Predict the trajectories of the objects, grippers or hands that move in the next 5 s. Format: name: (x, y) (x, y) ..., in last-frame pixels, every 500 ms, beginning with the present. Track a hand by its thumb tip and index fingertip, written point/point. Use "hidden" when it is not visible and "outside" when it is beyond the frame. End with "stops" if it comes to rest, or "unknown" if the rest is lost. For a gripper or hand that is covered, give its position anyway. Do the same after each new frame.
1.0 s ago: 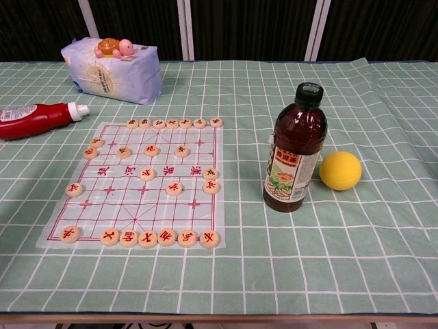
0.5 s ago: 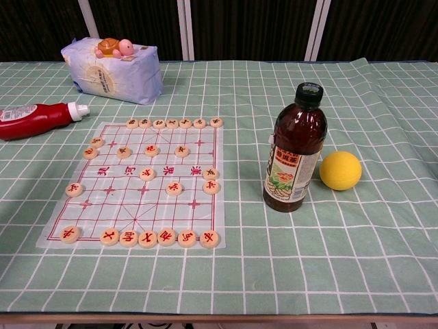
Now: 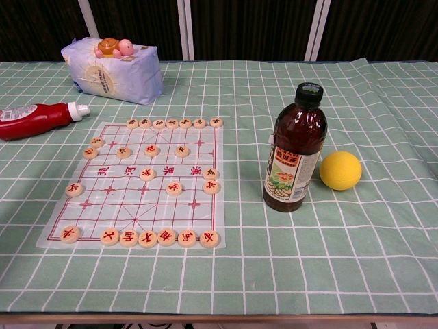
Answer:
robot hand: outside outside (48, 159)/(97, 88) (130, 156)/(161, 123) (177, 176)/(196, 155) (198, 188)/(216, 170) (199, 189)/(218, 173) (203, 189)/(223, 175) (205, 191)/(224, 177) (207, 191)/(223, 179) (208, 190)/(221, 180)

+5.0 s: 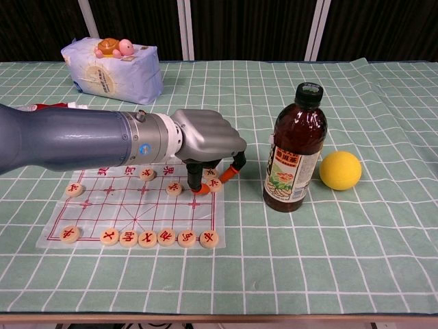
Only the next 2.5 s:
round wooden chess piece with red character: (214, 184) (217, 175) (212, 167) stops
robot hand: (208, 190)/(221, 180) (212, 180)/(225, 169) (207, 172)/(220, 162) (208, 174)/(226, 160) (207, 157)/(235, 134) (140, 129)/(180, 65)

